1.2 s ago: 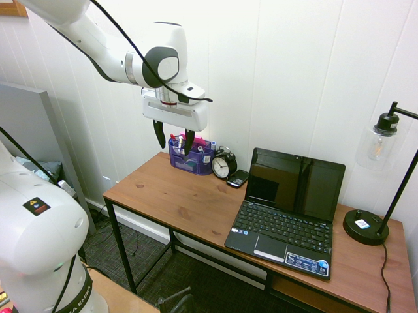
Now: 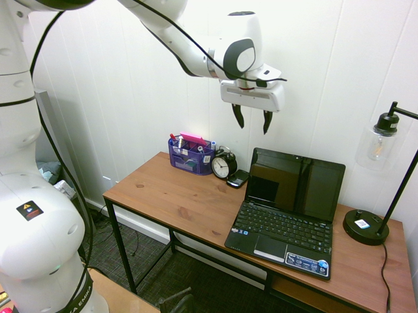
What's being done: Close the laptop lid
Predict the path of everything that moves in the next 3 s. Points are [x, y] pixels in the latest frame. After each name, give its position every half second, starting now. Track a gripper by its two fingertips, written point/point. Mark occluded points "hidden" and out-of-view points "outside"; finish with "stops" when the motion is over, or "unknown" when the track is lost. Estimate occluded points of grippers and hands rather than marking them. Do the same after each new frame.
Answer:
black laptop: [287, 213] [287, 213] [287, 213] [287, 213] [287, 213] [287, 215] [285, 224]
gripper: [263, 131]/[242, 126] [291, 137]/[270, 131] [301, 148]/[280, 141] [300, 156]/[285, 150] [301, 159]/[295, 156] [295, 171]/[295, 171] [289, 196]/[289, 196]

